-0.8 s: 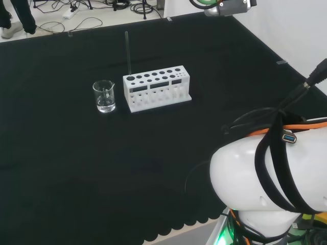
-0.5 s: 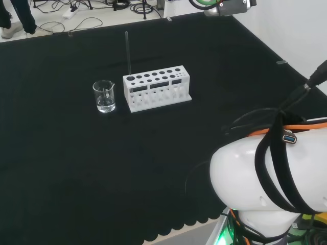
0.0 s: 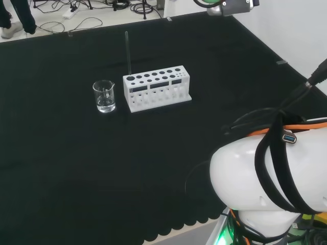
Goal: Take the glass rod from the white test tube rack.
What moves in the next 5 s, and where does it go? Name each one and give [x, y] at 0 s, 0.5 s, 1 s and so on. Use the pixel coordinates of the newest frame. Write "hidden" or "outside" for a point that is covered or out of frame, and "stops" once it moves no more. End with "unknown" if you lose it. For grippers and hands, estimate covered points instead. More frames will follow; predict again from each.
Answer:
robot's hand: outside outside outside outside outside outside outside outside outside [118, 10] [120, 19]

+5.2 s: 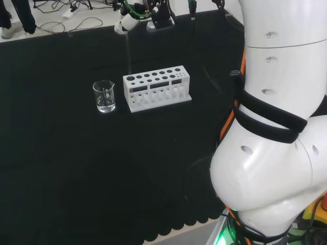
glass rod: [130, 66] [130, 66] [130, 66] [130, 66] [130, 66] [130, 66] [129, 63] [129, 57] [129, 50] [131, 40] [131, 42]
robot's hand: [120, 22] [122, 28] [124, 33] [123, 35] [132, 40] [127, 40] [128, 40] [128, 29] [128, 25] [130, 16] [131, 17]

